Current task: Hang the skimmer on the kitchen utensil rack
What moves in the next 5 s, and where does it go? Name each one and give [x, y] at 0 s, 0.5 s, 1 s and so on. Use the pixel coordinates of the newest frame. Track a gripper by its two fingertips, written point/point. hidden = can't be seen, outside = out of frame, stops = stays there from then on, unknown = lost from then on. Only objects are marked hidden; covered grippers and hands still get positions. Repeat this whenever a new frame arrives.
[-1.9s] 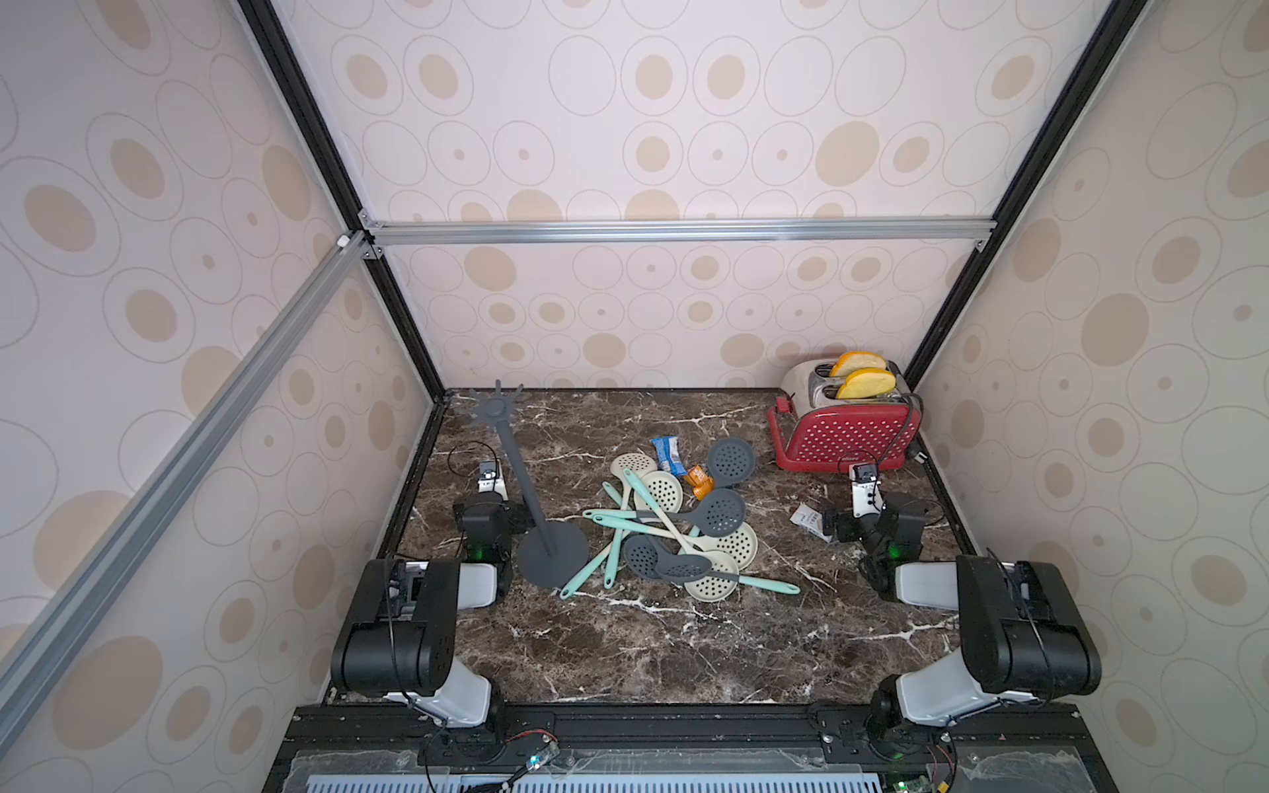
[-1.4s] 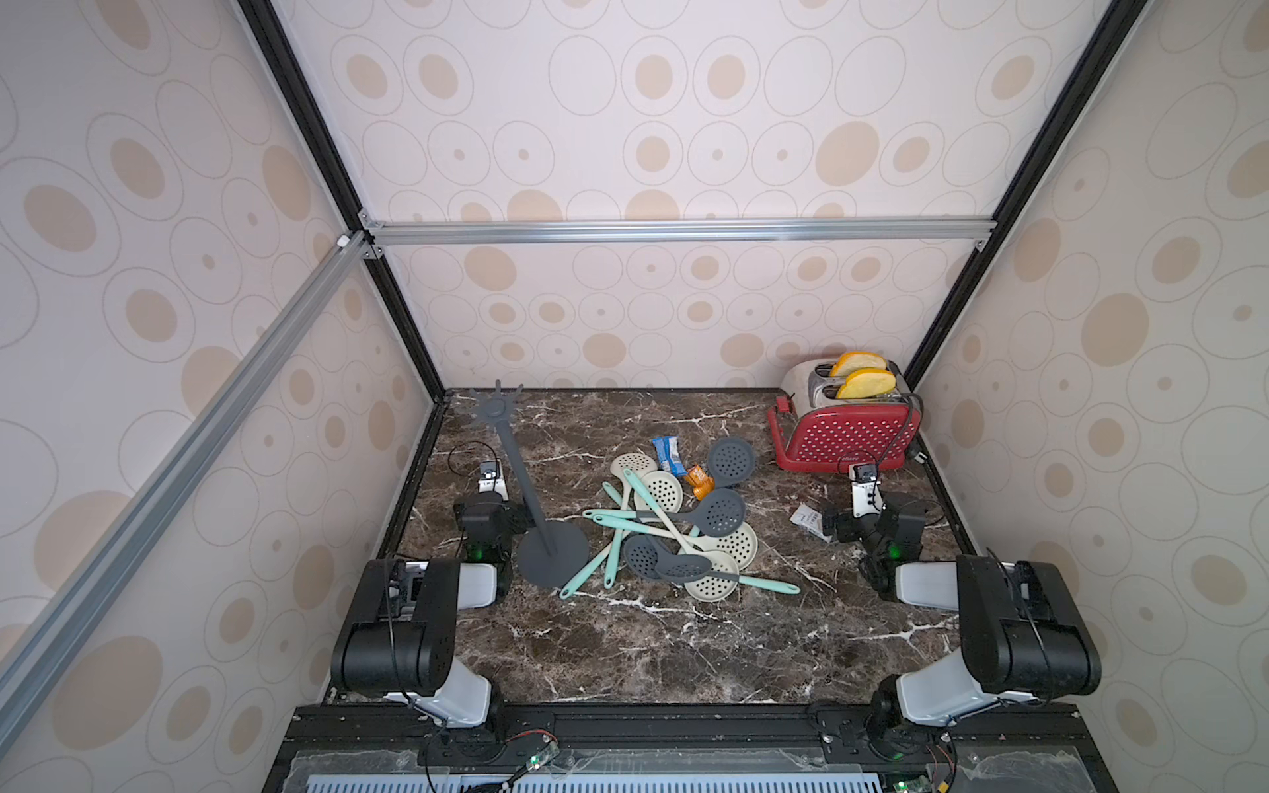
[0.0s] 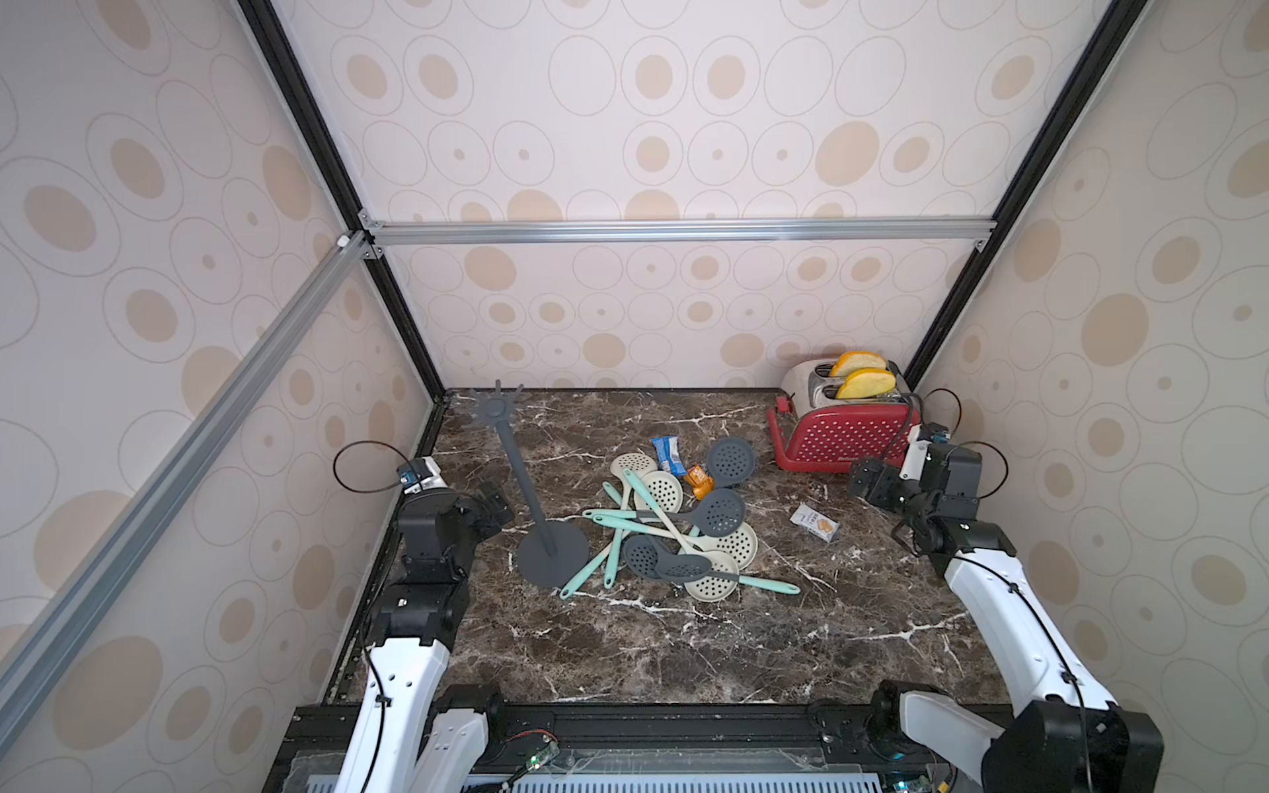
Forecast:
gray utensil rack: [529, 496] [529, 496] [529, 496] [536, 491] [544, 485] [575, 472] [571, 459] [564, 431] [584, 420] [608, 426] [619, 433]
cream skimmer with mint handle: [625, 531] [625, 531] [625, 531] [625, 531] [625, 531] [634, 531] [638, 531] [638, 531] [642, 533] stops
gray skimmer with mint handle: [631, 531] [631, 531] [631, 531] [631, 531] [631, 531] [634, 530] [637, 529] [637, 529] [640, 534] [647, 542] [650, 548]
robot's left gripper: [448, 509]/[496, 480] [486, 526]/[531, 504] [508, 492]/[535, 488] [522, 484]/[541, 483] [546, 473]/[554, 474] [586, 455]/[594, 456] [576, 450]/[584, 452] [568, 416]/[576, 418] [582, 404]/[590, 407] [617, 420]/[624, 423] [622, 434]/[629, 438]
robot's right gripper: [851, 465]/[901, 482] [774, 476]/[815, 466] [751, 493]/[788, 471] [751, 497]/[786, 472] [742, 504]/[776, 477] [740, 510]/[774, 482] [739, 514]/[774, 486] [729, 520]/[762, 492] stops

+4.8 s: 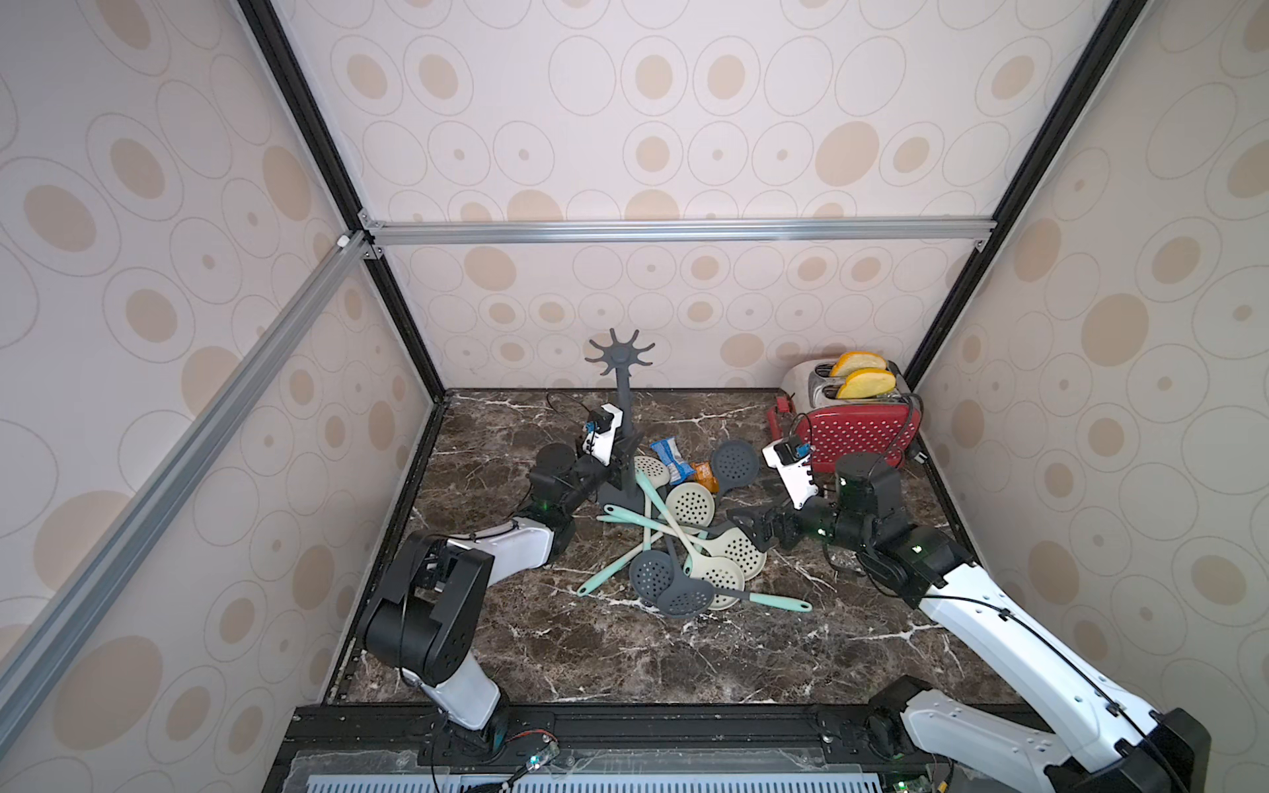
gray utensil rack: [623, 430] [613, 438] [604, 446] stops
cream skimmer with mint handle: [686, 541] [685, 542] [685, 543] [684, 543] [684, 541] [686, 541] [693, 540] [726, 517] [726, 486] [667, 505] [636, 532]
robot's left gripper: [636, 430]/[643, 434] [603, 439]/[610, 443] [553, 421]/[599, 433] [490, 493]/[538, 475] [505, 529]/[550, 506] [516, 526]/[560, 507] [518, 518]/[563, 502] [538, 497]/[580, 487] [561, 468]/[599, 468] [600, 449]/[619, 468] [625, 447]/[635, 469]
robot's right gripper: [728, 513]/[763, 485] [708, 536]/[744, 502] [693, 539]/[713, 518] [672, 550]/[689, 533] [665, 537]/[681, 523] [662, 527]/[675, 515] [672, 529]/[677, 524] [717, 507]/[723, 503] [733, 464]/[737, 461] [662, 479]/[662, 475] [632, 509]/[632, 504]

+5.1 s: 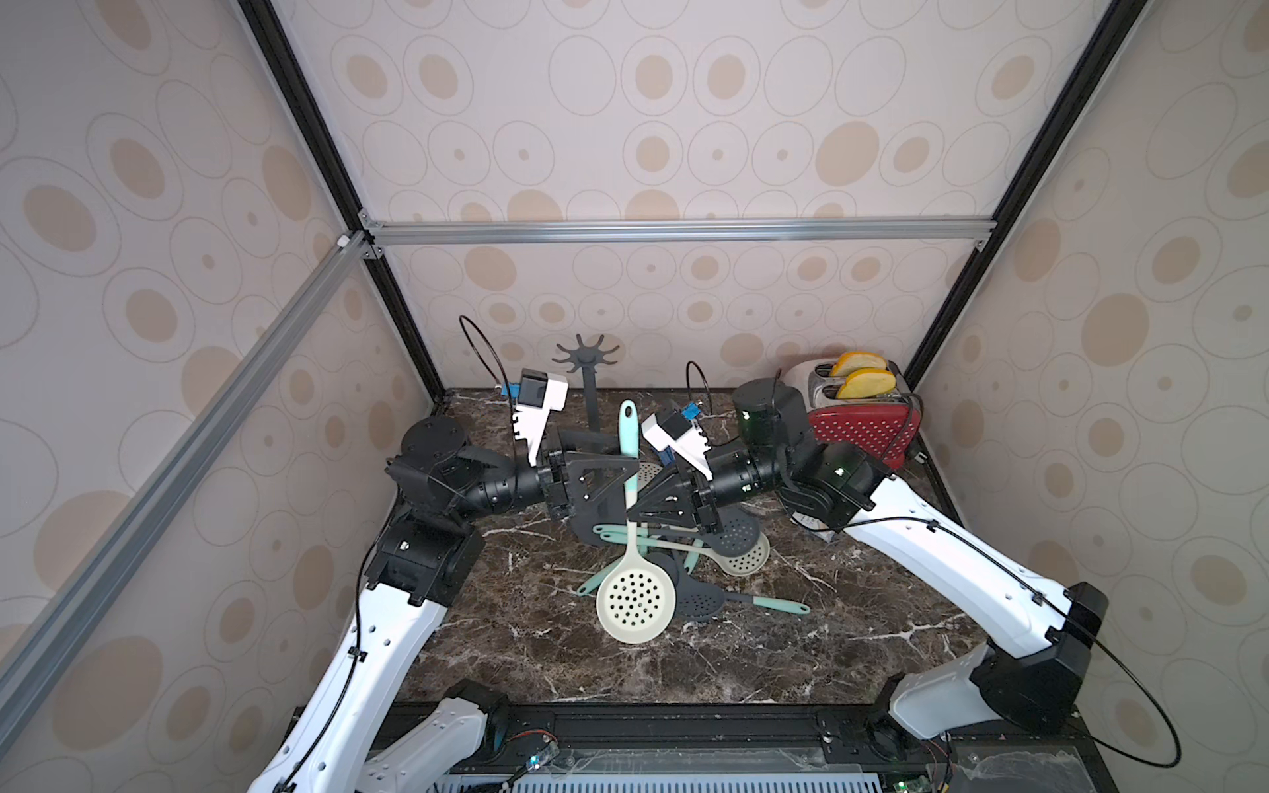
cream skimmer with mint handle: [632, 537] [625, 525] [617, 513] [613, 511] [609, 510] [614, 504] [619, 498] [690, 480] [704, 467] [695, 457] [686, 448]
robot's left gripper: [628, 446]/[636, 463] [631, 446]/[633, 448] [588, 420]/[591, 421] [581, 423]/[585, 423] [578, 424]/[581, 423] [579, 425]/[583, 425] [574, 427]/[586, 426] [543, 431]/[590, 431] [544, 383]/[592, 370] [539, 368]/[582, 351] [552, 372]/[586, 357]
robot's right gripper: [628, 516]/[628, 511] [624, 519]/[625, 503] [623, 464]/[648, 433] [594, 457]/[619, 427] [573, 450]/[590, 429] [569, 460]/[583, 441] [577, 453]/[586, 442] [668, 425]/[675, 419] [660, 417]/[666, 412] [651, 409]/[657, 404] [640, 406]/[646, 401]

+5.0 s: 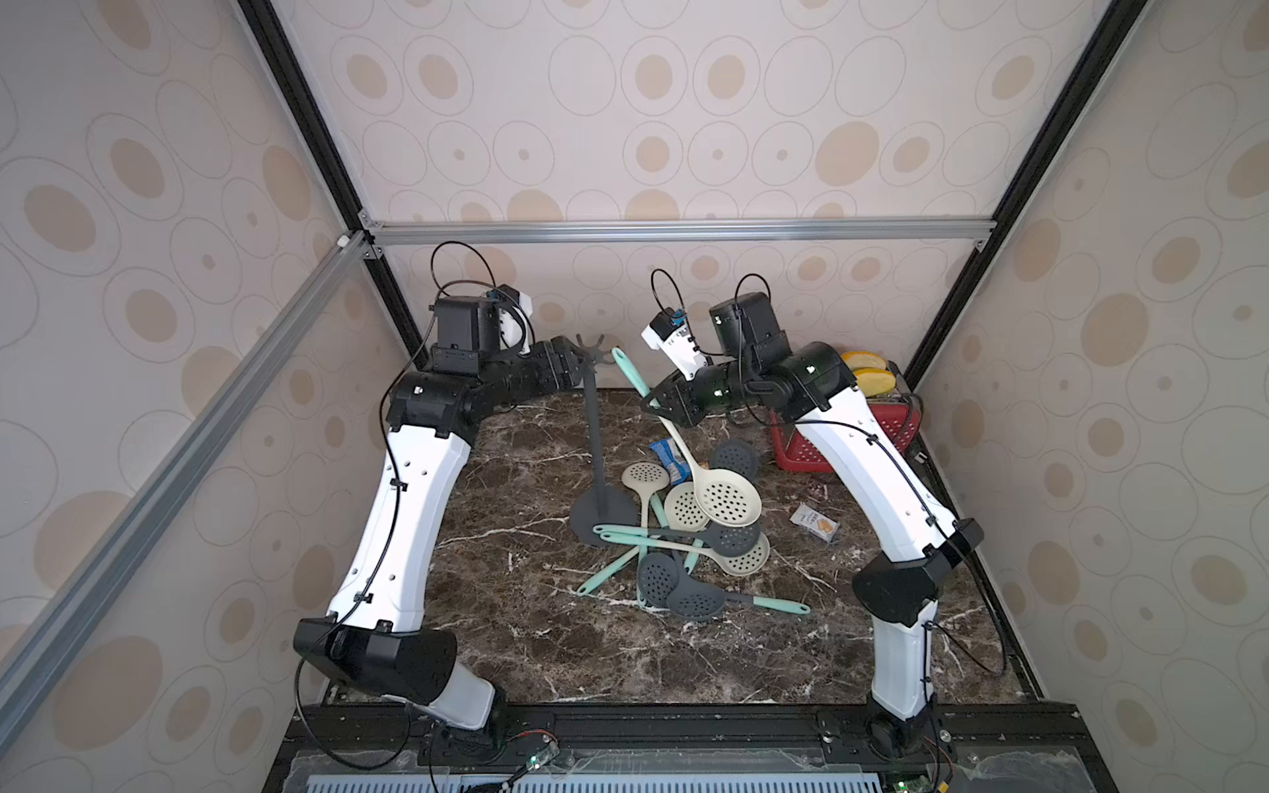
cream skimmer with mint handle: [686, 448] [680, 454] [645, 444] [617, 436] stops
robot's left gripper: [552, 372]/[586, 357] [554, 374]/[587, 360] [552, 375]/[592, 360] [521, 387]/[572, 385] [548, 441]/[583, 448] [575, 502]/[604, 508] [561, 531]/[588, 529] stops
robot's right gripper: [640, 406]/[646, 401] [636, 412]/[642, 407] [626, 415]/[631, 410] [631, 411]/[654, 390] [707, 500]/[733, 475] [713, 573]/[726, 558] [675, 555]/[682, 543] [661, 551]/[668, 541] [662, 549]/[667, 540] [669, 546]/[672, 541] [698, 546]/[699, 545]

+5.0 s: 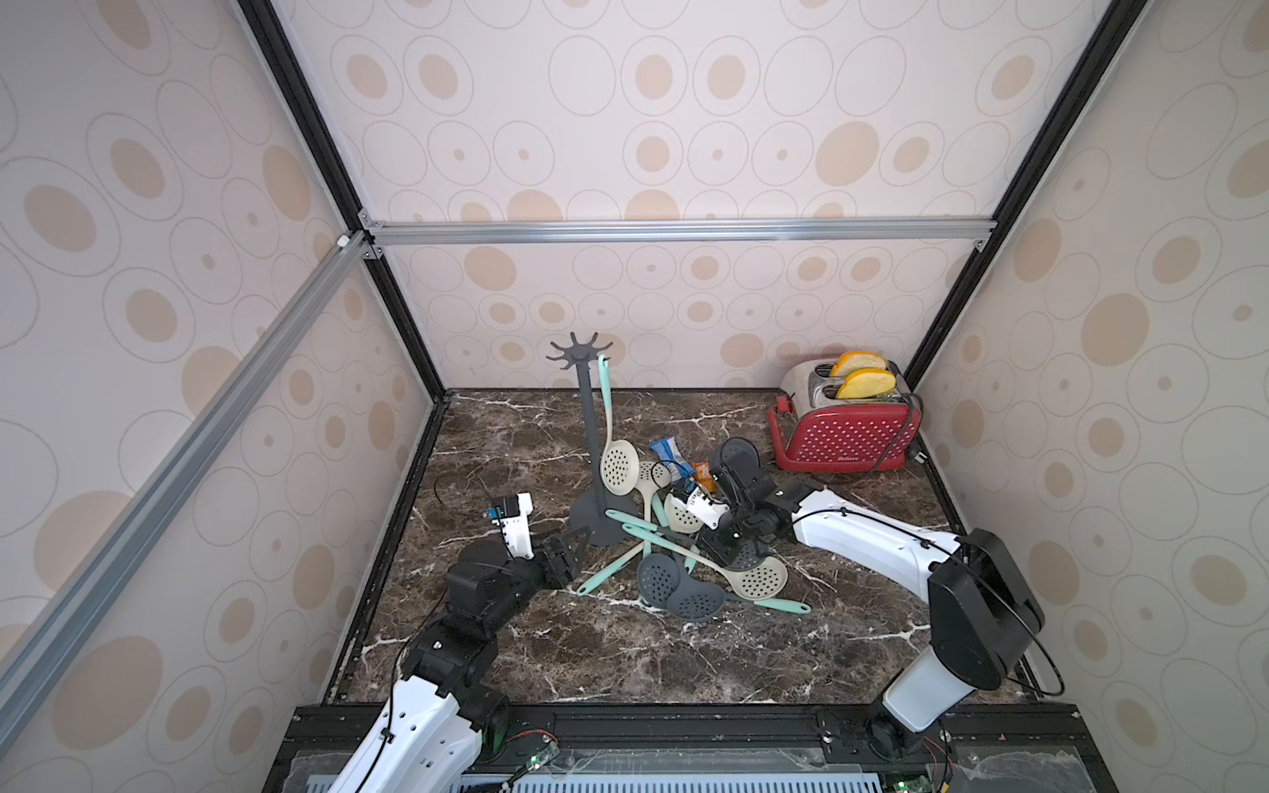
cream skimmer with mint handle: [710, 561] [710, 561] [710, 560] [711, 558] [719, 550] [731, 539] [743, 528] [746, 519] stops
robot's left gripper: [565, 534]/[589, 531] [573, 537]/[598, 535] [577, 556]/[605, 552] [582, 567]/[613, 557] [582, 568]/[613, 556] [591, 555]/[620, 543] [592, 497]/[625, 492] [564, 439]/[604, 451] [577, 411]/[601, 425] [582, 414]/[600, 425] [595, 425]/[601, 429]
robot's right gripper: [698, 546]/[699, 545] [695, 565]/[704, 553] [686, 561]/[694, 548] [689, 557]/[696, 546] [692, 553]/[695, 547] [704, 559]/[708, 553] [720, 527]/[725, 522] [718, 494]/[723, 488] stops

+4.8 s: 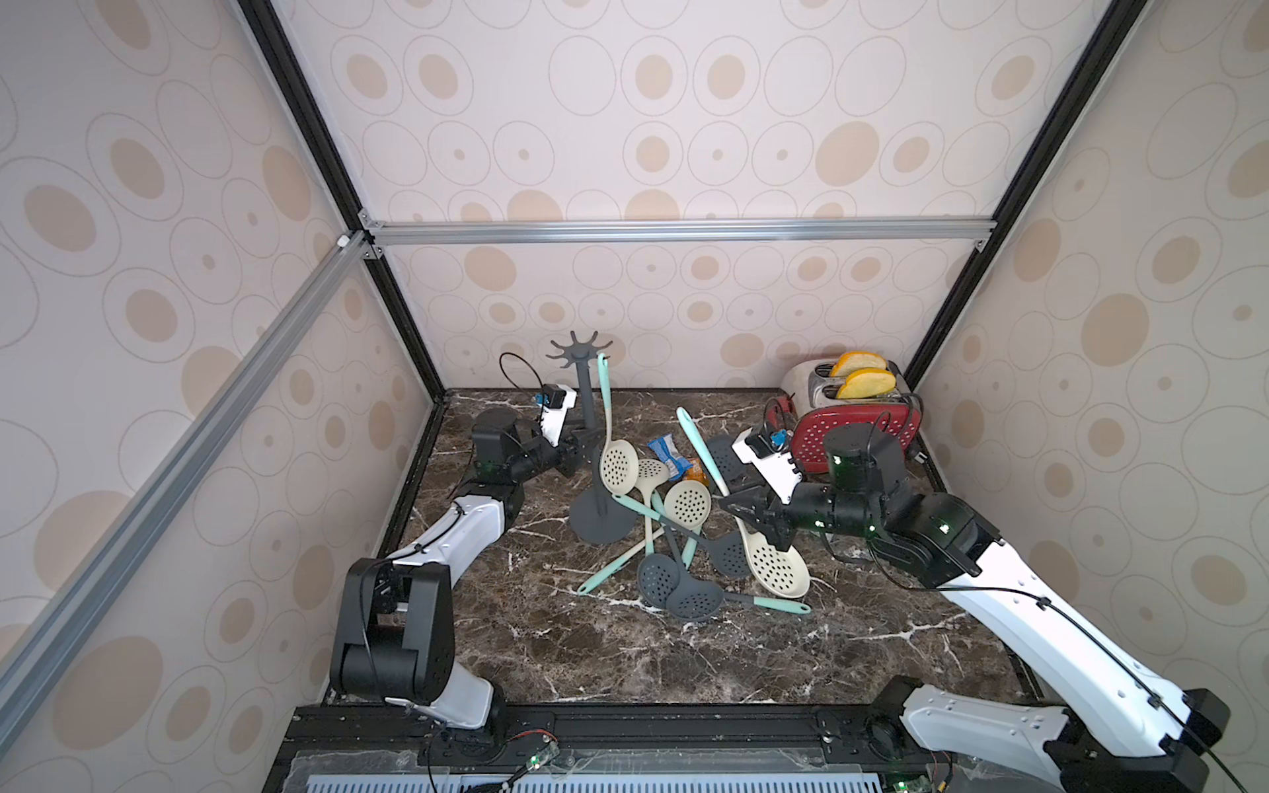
cream skimmer with mint handle: [748, 515] [755, 517] [763, 513] [724, 492] [698, 478] [695, 474] [691, 471] [690, 468] [690, 466] stops
robot's right gripper: [721, 502]/[725, 495] [727, 503]/[731, 497] [740, 497]/[746, 491] [697, 475]/[702, 469] [671, 464]/[676, 458] [663, 460]/[669, 453] stops

